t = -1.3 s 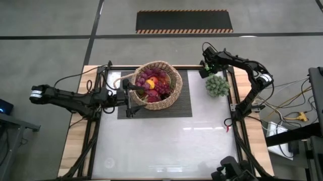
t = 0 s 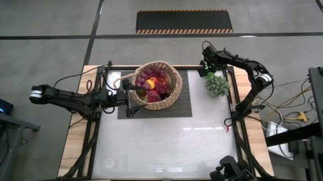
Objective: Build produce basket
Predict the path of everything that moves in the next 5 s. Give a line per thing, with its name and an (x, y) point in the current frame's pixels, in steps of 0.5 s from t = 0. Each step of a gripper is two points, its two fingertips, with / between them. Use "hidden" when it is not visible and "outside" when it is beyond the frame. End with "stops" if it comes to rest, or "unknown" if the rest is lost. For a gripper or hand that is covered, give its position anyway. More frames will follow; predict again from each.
green apple: (209, 74) (202, 62) (176, 60) (161, 69) (159, 70) (156, 72) stops
robot's left gripper: (145, 88)/(147, 104) (145, 88)/(147, 104) (144, 87)/(147, 103) (144, 87)/(147, 103) (144, 87)/(147, 103) (144, 87)/(147, 103) (146, 97)/(145, 113) (137, 110)/(134, 121) (131, 114)/(130, 116) (125, 113)/(125, 113) (124, 110)/(124, 110)
robot's right gripper: (204, 73)/(213, 70) (199, 63)/(207, 60) (177, 65)/(181, 55) (160, 74)/(165, 64) (157, 78)/(163, 67) (158, 78)/(163, 67) (164, 99)/(165, 85) (184, 118)/(184, 104) (195, 104)/(197, 94) (202, 99)/(203, 94) (206, 98)/(207, 95)

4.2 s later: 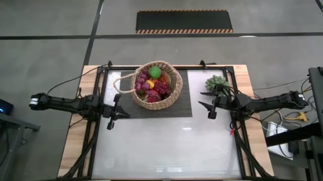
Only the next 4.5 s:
robot's left gripper: (129, 116)/(129, 117) (123, 109)/(123, 109) (125, 111)/(125, 111) (127, 113)/(127, 113) (128, 113)/(128, 113) stops
robot's right gripper: (198, 101)/(200, 94) (205, 98)/(206, 94) (207, 99)/(208, 97) (208, 103)/(208, 101) stops

